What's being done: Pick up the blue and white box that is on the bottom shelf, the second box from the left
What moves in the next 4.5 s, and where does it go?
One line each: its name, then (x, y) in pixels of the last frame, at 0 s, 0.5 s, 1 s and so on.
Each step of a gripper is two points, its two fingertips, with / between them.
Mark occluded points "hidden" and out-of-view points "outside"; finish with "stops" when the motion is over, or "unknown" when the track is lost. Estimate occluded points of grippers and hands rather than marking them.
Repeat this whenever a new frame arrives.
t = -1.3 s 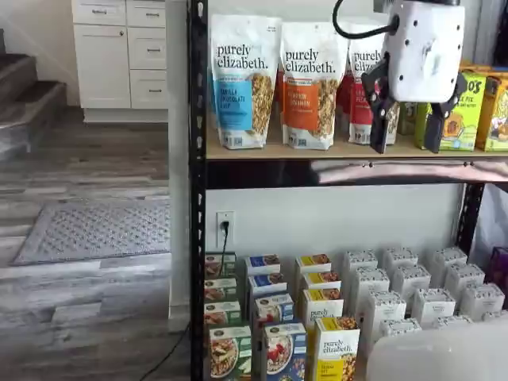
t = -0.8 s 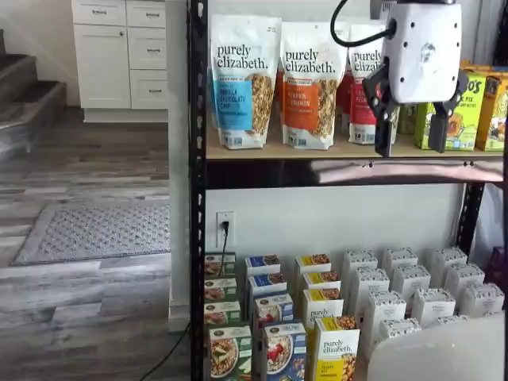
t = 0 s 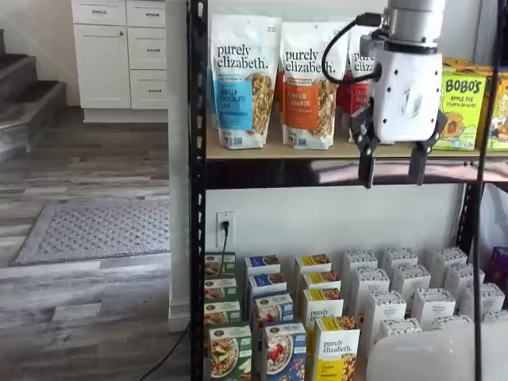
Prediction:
white gripper with black fingers: (367, 187)/(418, 185) (353, 217)/(400, 215) (339, 247)/(383, 245) (324, 275)/(368, 273) (313, 296)/(356, 293) (304, 309)/(347, 306) (297, 318)/(338, 315) (290, 326)/(328, 322) (288, 330)/(324, 326) (286, 332)/(321, 328)

